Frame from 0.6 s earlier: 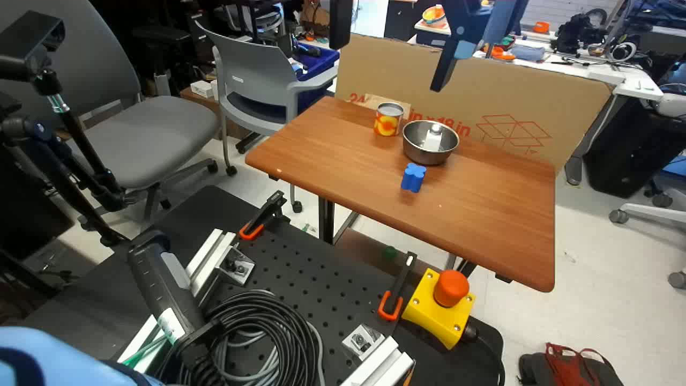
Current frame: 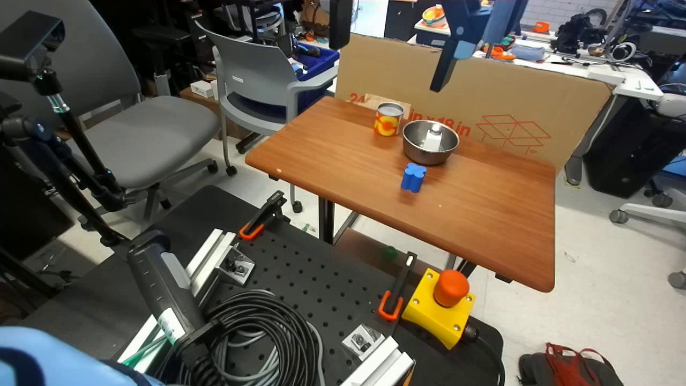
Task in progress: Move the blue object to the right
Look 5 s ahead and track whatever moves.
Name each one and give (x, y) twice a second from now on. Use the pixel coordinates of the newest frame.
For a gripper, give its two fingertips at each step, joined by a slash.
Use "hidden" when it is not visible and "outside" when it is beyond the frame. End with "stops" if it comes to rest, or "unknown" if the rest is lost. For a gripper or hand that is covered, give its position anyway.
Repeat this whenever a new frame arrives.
blue block: (413, 178) (413, 178) (413, 178) (413, 178) (413, 178) (413, 177) (416, 176) (484, 146) (507, 175) (527, 209) (536, 226)
gripper: (438, 86)/(346, 50) (449, 116)/(370, 85) (460, 154)/(400, 129) (464, 179)/(417, 158) (440, 178)/(398, 163) (427, 182)/(396, 172) (427, 182)/(406, 177) (497, 152)/(467, 148) (570, 185)/(535, 178) (552, 227)/(523, 221) (555, 231)/(525, 225)

